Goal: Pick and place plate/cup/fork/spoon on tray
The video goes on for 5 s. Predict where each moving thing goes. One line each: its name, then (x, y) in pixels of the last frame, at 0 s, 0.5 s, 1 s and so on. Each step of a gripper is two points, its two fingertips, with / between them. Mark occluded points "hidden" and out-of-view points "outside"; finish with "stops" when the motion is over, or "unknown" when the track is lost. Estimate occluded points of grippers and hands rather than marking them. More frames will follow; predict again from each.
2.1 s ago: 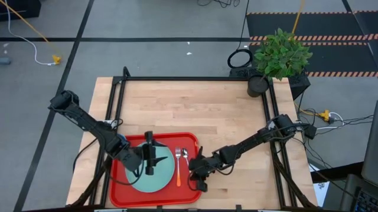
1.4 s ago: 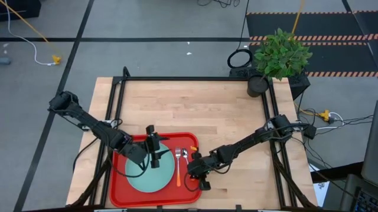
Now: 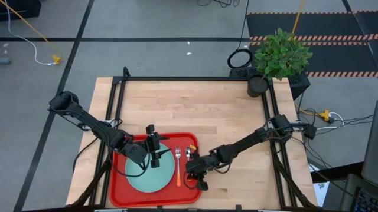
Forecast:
robot's left gripper: (170, 139)/(171, 149) (171, 138)/(172, 148) (163, 118)/(166, 128) (165, 120)/(167, 129) (166, 114)/(168, 122) (164, 107)/(168, 115) (164, 109)/(168, 117) stops
robot's right gripper: (186, 179)/(186, 179) (190, 170)/(190, 170) (207, 150)/(207, 150) (222, 138)/(222, 138) (228, 134)/(228, 134) (230, 133)/(230, 133) (232, 133)/(232, 133) (236, 133)/(236, 133) (240, 132)/(240, 132) (238, 131)/(238, 131) (238, 126)/(238, 126)

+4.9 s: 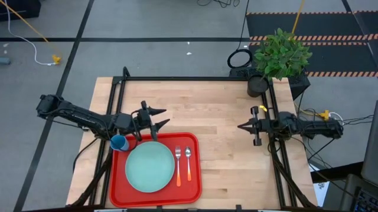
robot's left gripper: (167, 111)/(170, 120) (166, 109)/(170, 119) (168, 116)/(169, 122) (165, 125)/(165, 125) (158, 128)/(158, 128) (155, 129)/(155, 129) (150, 125)/(150, 126) stops

